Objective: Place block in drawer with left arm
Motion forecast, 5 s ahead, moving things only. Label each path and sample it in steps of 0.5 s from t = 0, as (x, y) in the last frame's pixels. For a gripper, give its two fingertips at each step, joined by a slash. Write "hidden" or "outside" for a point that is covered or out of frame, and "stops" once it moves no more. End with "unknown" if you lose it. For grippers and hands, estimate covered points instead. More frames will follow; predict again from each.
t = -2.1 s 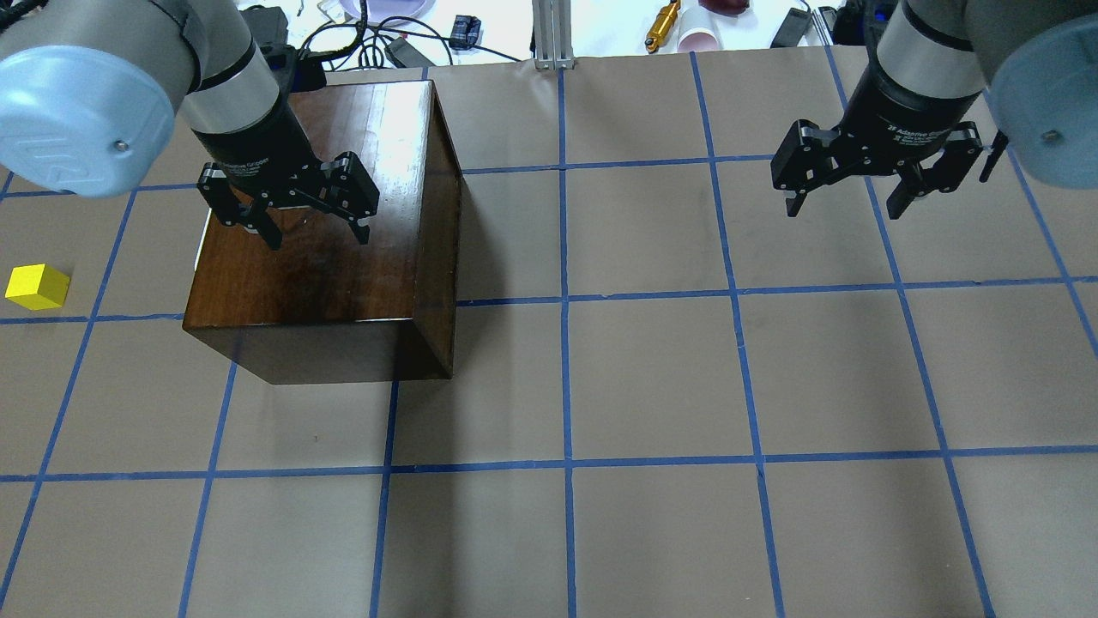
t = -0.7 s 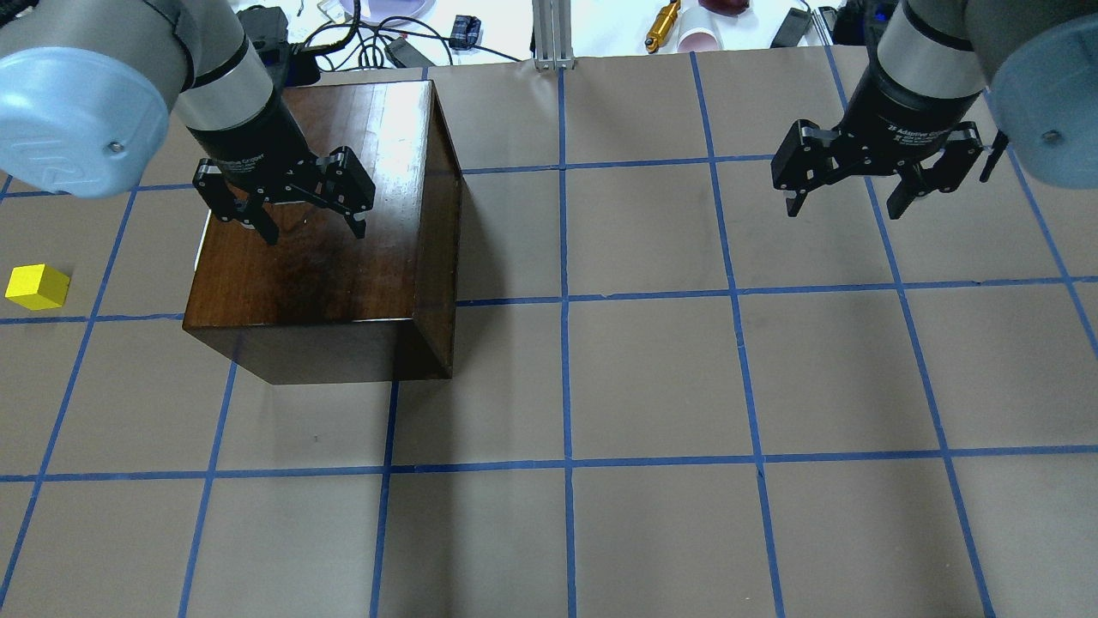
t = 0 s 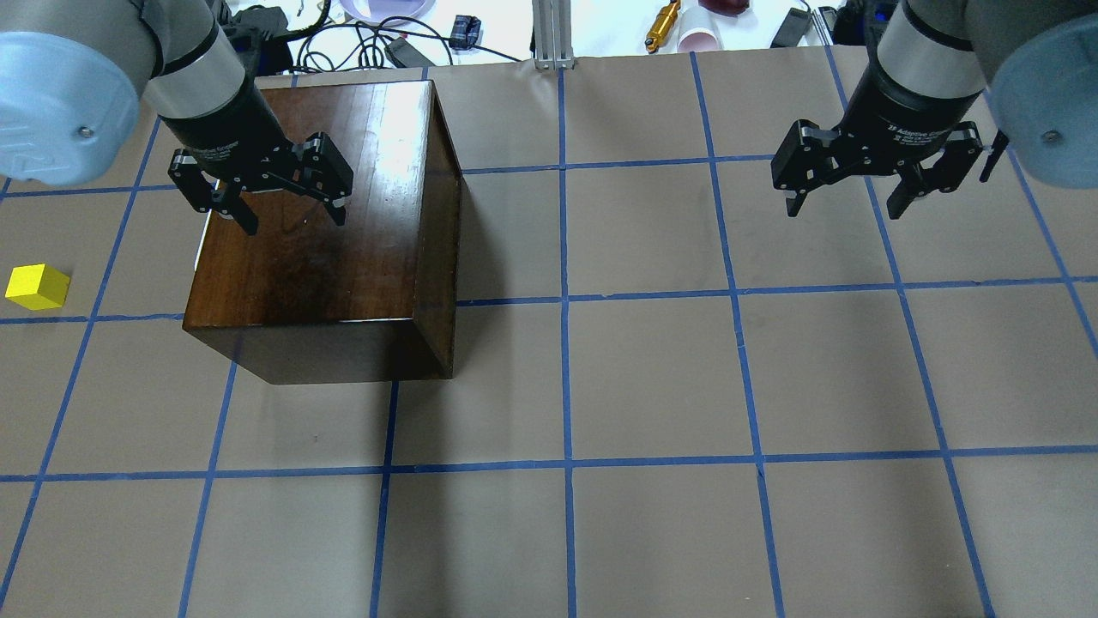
left gripper: (252, 232)/(340, 223) (234, 217)/(323, 207) (110, 192)/(191, 179) (63, 185)/(133, 175) (110, 204)/(165, 195) (146, 218)/(194, 209) (166, 226)/(207, 212) (179, 231)/(211, 211) (181, 235)/(211, 213) (174, 234)/(207, 214) (164, 231)/(202, 215)

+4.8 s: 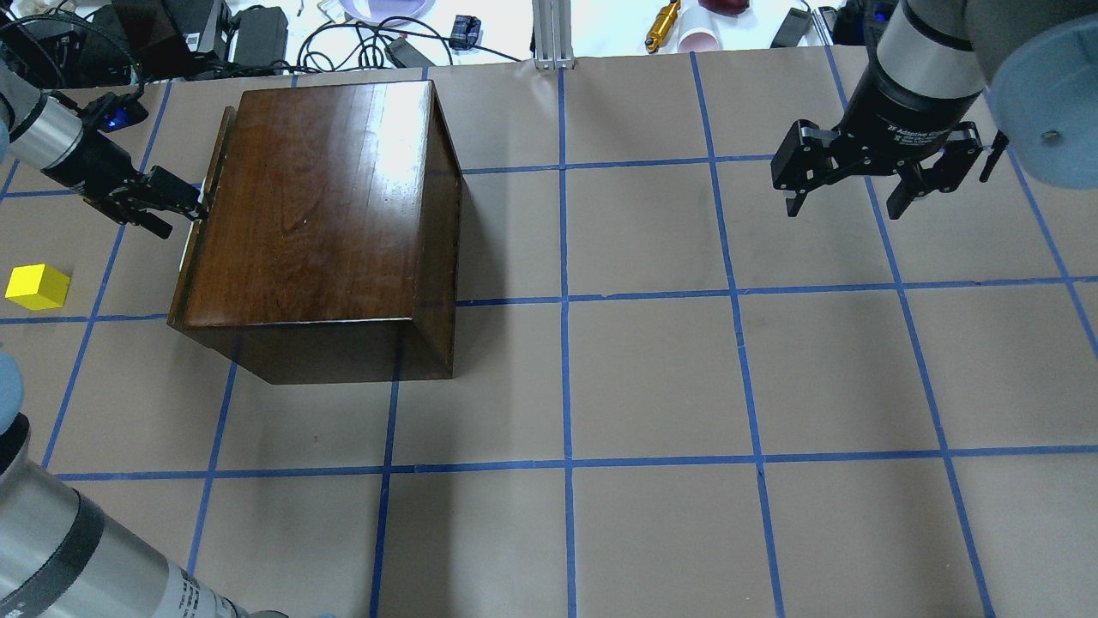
wooden drawer with metal handle: (285, 227) (276, 227) (268, 227) (259, 228) (247, 228) (229, 229) (212, 230) (205, 230) stops
left gripper: (168, 233)/(204, 215) (158, 229)/(198, 215) (150, 225)/(192, 214) (139, 220)/(184, 213) (128, 216)/(175, 213) (111, 213)/(157, 214) (94, 211)/(139, 213) (86, 209)/(131, 213) (68, 206)/(116, 212) (33, 210)/(72, 215) (0, 227)/(29, 230)

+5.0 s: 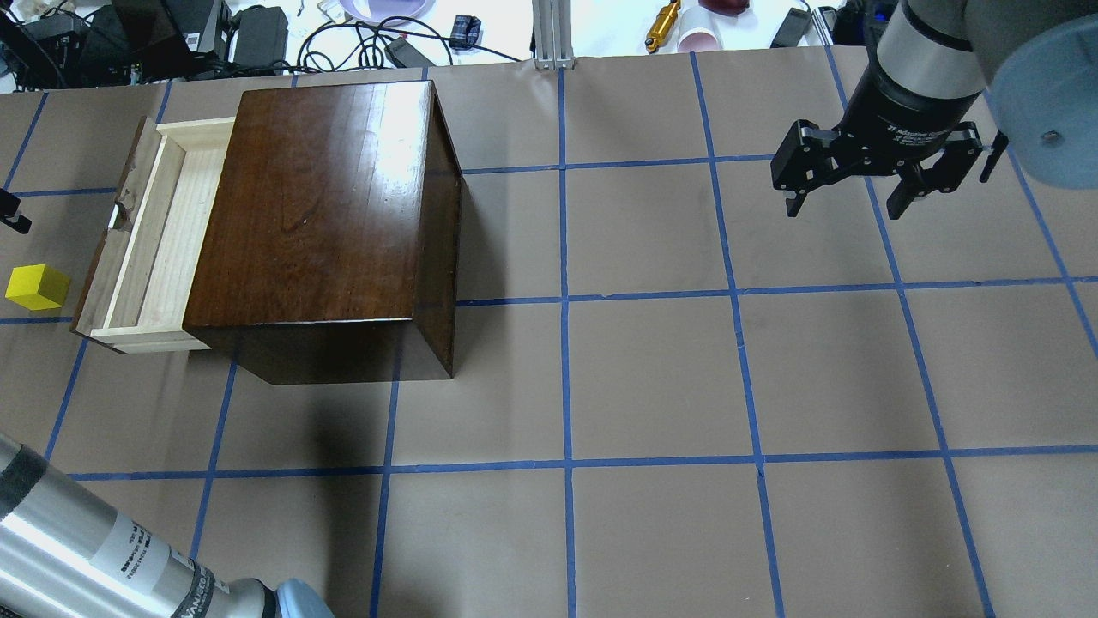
yellow block: (38, 287) (38, 287) (34, 283) (21, 271) (8, 259) (5, 200) (15, 166) (142, 165) (176, 193) (189, 199) (194, 201)
left gripper: (0, 225)/(27, 228) (0, 254)/(45, 251) (0, 272)/(52, 264) (0, 262)/(36, 256) (0, 251)/(20, 248) (0, 192)/(15, 188) (5, 157)/(28, 153) (107, 150)/(166, 157) (145, 179)/(200, 183) (154, 187)/(212, 180) (140, 165)/(207, 154)

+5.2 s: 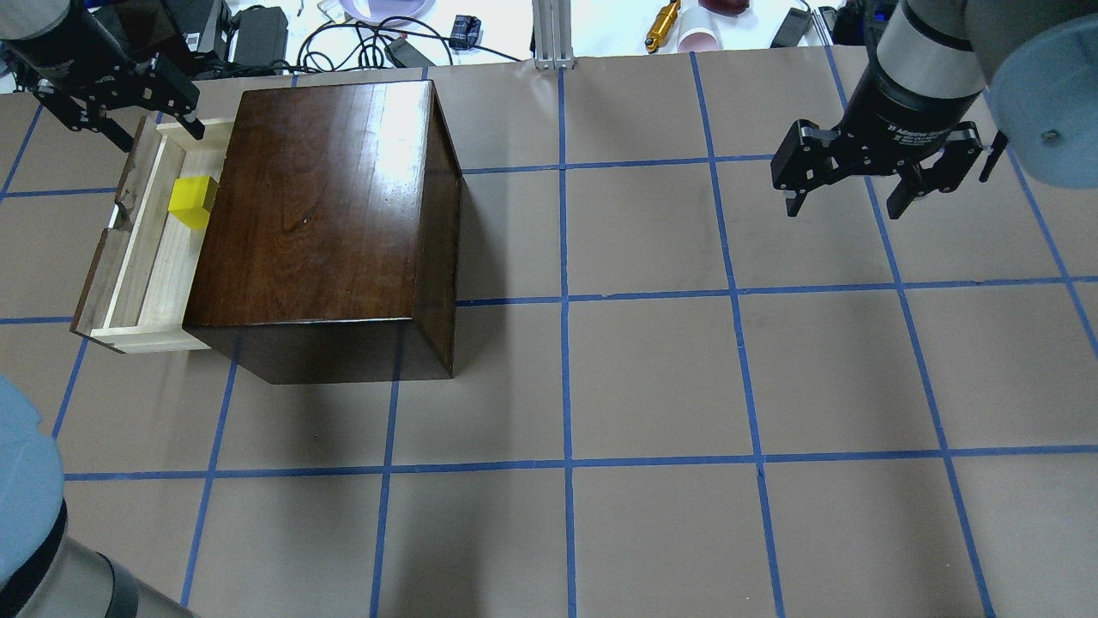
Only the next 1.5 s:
left gripper: (127, 146)/(201, 136) (147, 128)/(226, 117) (228, 166)/(313, 162) (245, 217)/(332, 214)

